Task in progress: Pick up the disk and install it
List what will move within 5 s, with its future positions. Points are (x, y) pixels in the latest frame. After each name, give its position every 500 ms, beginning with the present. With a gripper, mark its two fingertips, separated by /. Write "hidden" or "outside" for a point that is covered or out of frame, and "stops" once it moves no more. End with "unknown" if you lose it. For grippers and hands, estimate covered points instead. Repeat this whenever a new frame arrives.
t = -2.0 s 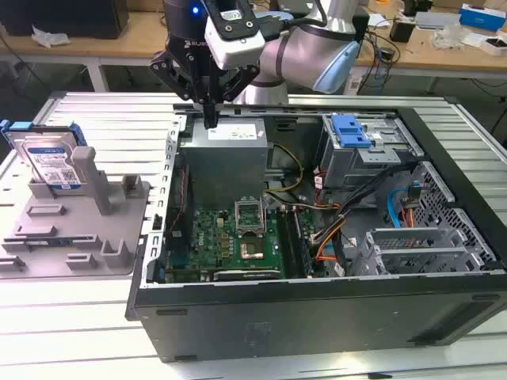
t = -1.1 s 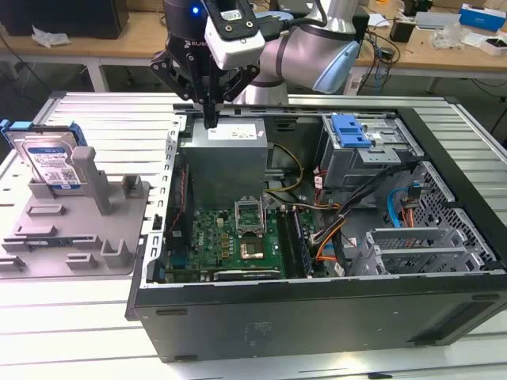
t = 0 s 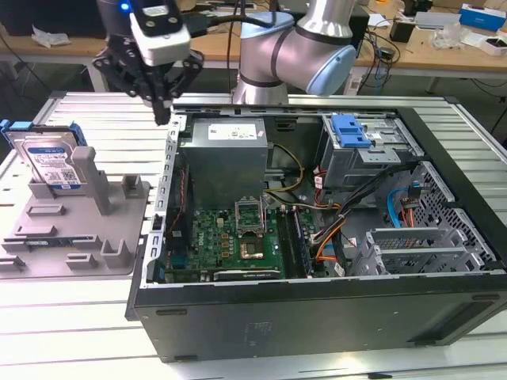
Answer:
gripper: (161, 120)/(161, 120) (142, 118)/(142, 118) (128, 116)/(127, 116) (112, 114)/(112, 114) (95, 112)/(94, 112) (82, 110)/(81, 110) (69, 107)/(69, 107) (57, 105)/(57, 105) (50, 103)/(50, 103) stops

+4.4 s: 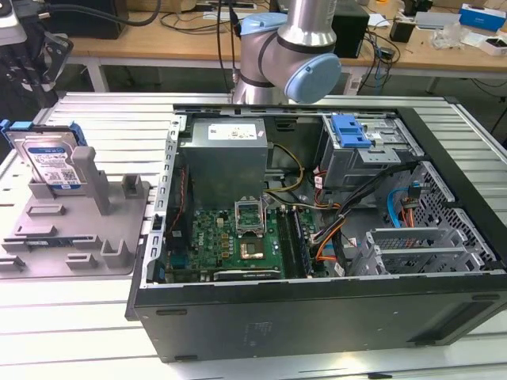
gripper: (50, 103)/(49, 103) (49, 103)/(49, 103) (49, 103)/(49, 103) (49, 103)/(48, 103) (47, 103)/(47, 103) (47, 104)/(46, 104) (55, 103)/(35, 105) (61, 101)/(28, 104) (62, 100)/(28, 105) (61, 99)/(28, 107) (61, 100)/(29, 109)

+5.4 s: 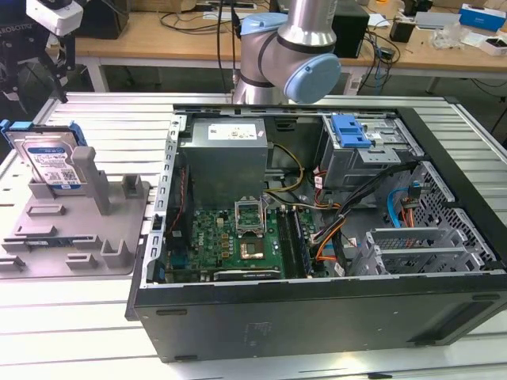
gripper: (61, 100)/(30, 111) (61, 101)/(32, 113) (61, 101)/(34, 114) (61, 102)/(37, 116) (61, 102)/(39, 117) (61, 103)/(42, 119) (61, 103)/(43, 119) (62, 101)/(45, 117) (61, 101)/(46, 117) (52, 102)/(38, 118) (52, 102)/(39, 117)

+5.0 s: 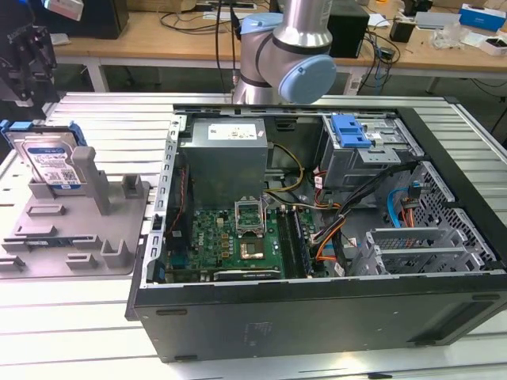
gripper: (52, 102)/(39, 117) (44, 101)/(30, 117) (36, 104)/(21, 119) (33, 109)/(19, 125) (32, 112)/(18, 127) (31, 114)/(17, 130) (31, 115)/(17, 131) (30, 116)/(17, 132) (30, 116)/(17, 132) (31, 117)/(18, 133) (32, 119)/(20, 135)

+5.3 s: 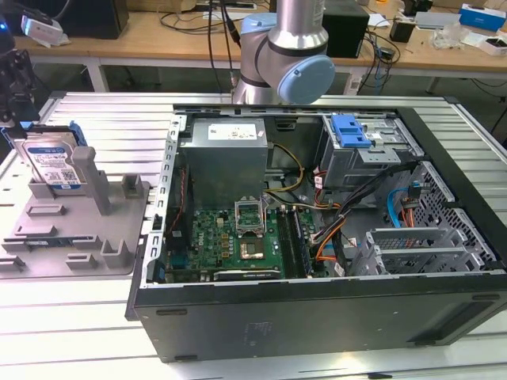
gripper: (32, 120)/(20, 136) (33, 122)/(21, 138) (33, 123)/(22, 139) (34, 125)/(22, 141) (34, 127)/(23, 143) (35, 128)/(24, 144) (35, 130)/(25, 146) (36, 131)/(25, 147) (36, 132)/(26, 148) (37, 134)/(26, 150) (37, 137)/(28, 150)

